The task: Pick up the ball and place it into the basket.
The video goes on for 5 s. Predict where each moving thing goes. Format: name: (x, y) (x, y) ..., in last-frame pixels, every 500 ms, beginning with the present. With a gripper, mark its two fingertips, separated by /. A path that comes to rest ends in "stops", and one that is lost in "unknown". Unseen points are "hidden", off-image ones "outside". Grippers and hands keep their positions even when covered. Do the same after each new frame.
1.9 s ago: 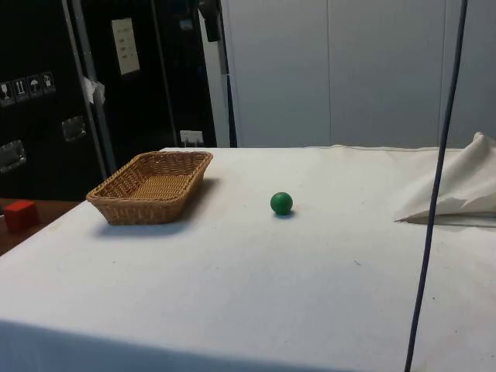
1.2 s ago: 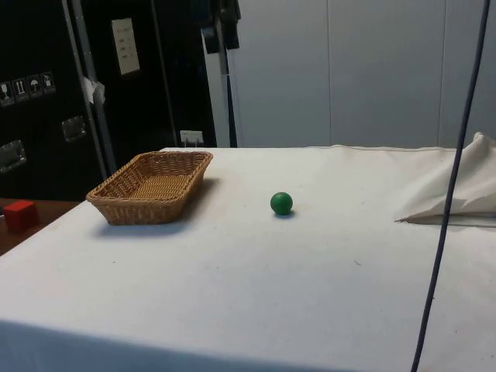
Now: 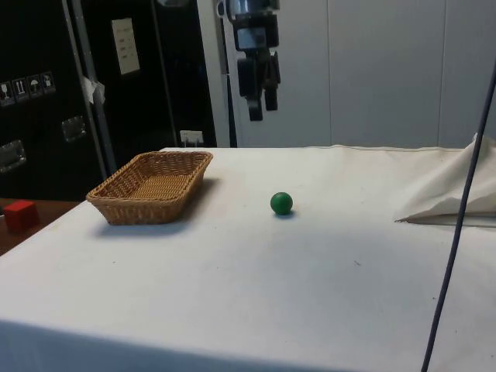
green ball: (281, 204) (281, 204) (281, 204) (281, 204) (281, 204) (281, 204) (281, 204) (283, 203) (277, 192) (264, 170) (244, 158)
black robot gripper: (257, 119)/(272, 108) (265, 146)/(280, 134) (268, 165)/(282, 151) (270, 183)/(284, 167) (272, 196)/(286, 177) (276, 199)/(288, 180) (275, 208)/(288, 188) (279, 211)/(286, 198) (274, 202)/(281, 187) (260, 178)/(268, 165) (240, 166)/(249, 154)

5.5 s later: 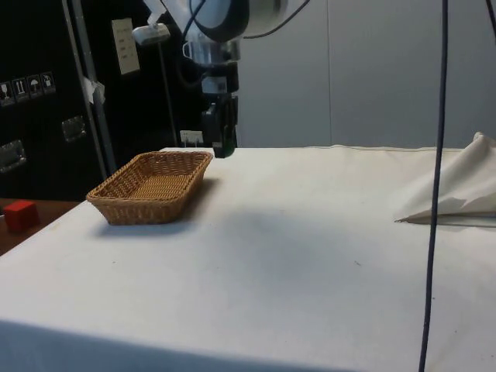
green ball: (224, 146) (202, 144) (181, 148) (167, 165) (164, 183) (165, 191) (167, 191) (171, 191) stops
black robot gripper: (220, 154)/(229, 143) (198, 151)/(207, 140) (176, 155)/(186, 144) (162, 173)/(172, 160) (157, 188)/(170, 174) (153, 190)/(171, 174) (151, 176)/(170, 162) (151, 154)/(171, 143) (164, 153)/(182, 141) (180, 157)/(195, 145) (197, 161)/(209, 148)

